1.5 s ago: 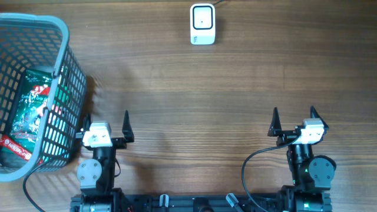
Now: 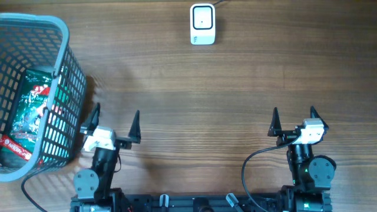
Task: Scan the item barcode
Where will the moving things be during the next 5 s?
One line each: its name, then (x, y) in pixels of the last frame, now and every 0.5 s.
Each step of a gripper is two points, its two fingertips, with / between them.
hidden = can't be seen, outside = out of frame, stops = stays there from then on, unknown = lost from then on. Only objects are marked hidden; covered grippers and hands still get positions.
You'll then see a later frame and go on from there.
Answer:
small jar with green lid: hidden hidden hidden hidden hidden hidden (160, 48) (207, 86) (219, 96) stops
robot's left gripper: (103, 105)/(136, 111) (108, 107)/(137, 111) (66, 62)/(97, 46) (30, 105)/(36, 74) (66, 108)/(75, 83) (67, 112)/(73, 99) (98, 46)/(111, 30) (209, 95)/(224, 93) (199, 98)/(222, 112) (19, 52)/(47, 17) (49, 122)/(49, 94)

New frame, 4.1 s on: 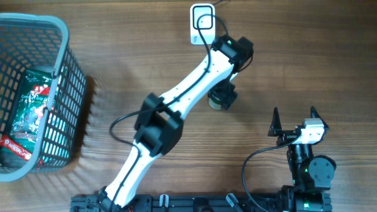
pink tissue packet: (57, 110) (57, 110) hidden hidden (48, 57) (159, 117) (188, 133) stops
robot's left gripper: (198, 93)/(221, 108) outside/(2, 47) (57, 126)/(57, 98) (58, 115)/(58, 115) (30, 77)/(30, 77) (180, 109)/(180, 109) (107, 51)/(132, 23) (40, 87)/(24, 59) (70, 94)/(55, 75) (68, 95)/(67, 92) (13, 62)/(12, 61)

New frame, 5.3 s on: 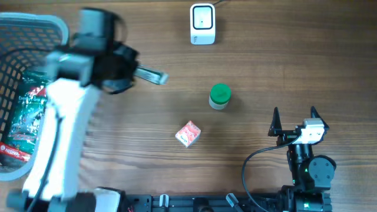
green and white gum pack: (148, 74) (193, 110) stops
light teal wipes packet: hidden hidden hidden hidden hidden (74, 76) (137, 112) (143, 118) stops
red Nescafe stick sachet: (16, 154) (16, 154) hidden (16, 154) hidden (24, 134) (24, 134) (24, 134) (24, 134) (24, 130) (48, 112)
robot's left gripper: (133, 69)/(134, 66) (182, 105)/(189, 99) (41, 56)/(54, 17) (53, 141)/(57, 114) (41, 108)/(41, 107) (114, 58)/(115, 58) (142, 120)/(145, 116) (89, 46)/(113, 14) (27, 131)/(19, 103) (38, 141)/(38, 126) (4, 98)/(4, 98)

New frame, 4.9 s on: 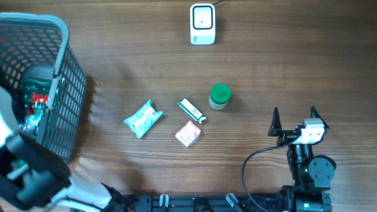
red Nescafe stick sachet: (27, 113) (131, 110) (172, 108) (172, 108) (172, 108) hidden hidden hidden hidden (172, 108) (172, 108)
green 3M gloves package: (30, 120) (30, 120) hidden hidden (30, 120) (65, 120) (109, 120) (153, 120) (153, 122) stops
robot's left gripper: (22, 120)/(22, 120) (158, 85)/(158, 85) (116, 32)/(143, 5) (16, 114)/outside (60, 130)/(45, 114) (51, 124)/(51, 124) (98, 84)/(98, 84) (145, 136)/(160, 112) outside (3, 47)/(59, 32) outside/(31, 176)
robot's right gripper: (276, 108)/(310, 107) (276, 108)/(310, 107) (276, 108)/(310, 107) (276, 108)/(310, 107) (276, 108)/(310, 107) (276, 108)/(310, 107) (276, 108)/(310, 107) (276, 108)/(310, 107) (276, 108)/(310, 107) (267, 109)/(286, 109) (254, 123)/(263, 128)

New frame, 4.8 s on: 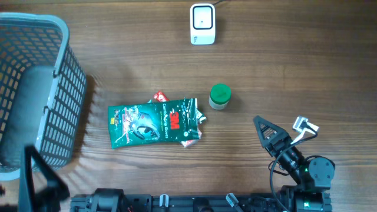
small jar with green lid: (220, 97) (220, 97) (220, 97) (220, 98) (227, 103) (227, 103) (228, 104) (229, 103) (229, 102) (228, 102) (232, 101)
robot's left gripper: outside/(33, 122) outside/(38, 186) (21, 144)/(52, 125) (38, 149)/(63, 128) stops
robot's right gripper: (256, 117)/(257, 120) (270, 100)/(296, 112) (220, 74)/(249, 78) (209, 99)/(229, 101) (222, 107)/(247, 96) (228, 87)/(236, 111) (223, 97)/(238, 107) (216, 68)/(248, 67) (239, 85)/(242, 114) (229, 91)/(234, 109) (220, 101)/(237, 95)

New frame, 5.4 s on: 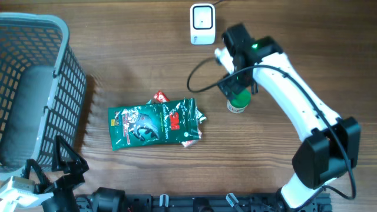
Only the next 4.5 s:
small jar with green lid: (238, 100) (238, 100) (238, 100) (232, 108) (222, 108) (214, 107) hidden hidden (350, 62) (369, 95)
robot's right gripper: (228, 91)/(252, 74) (230, 77)/(256, 92) (227, 90)/(252, 103) (226, 100)/(242, 107) (215, 113)/(231, 122) (198, 96)/(212, 103) outside (215, 4)/(234, 3) (368, 74)/outside outside

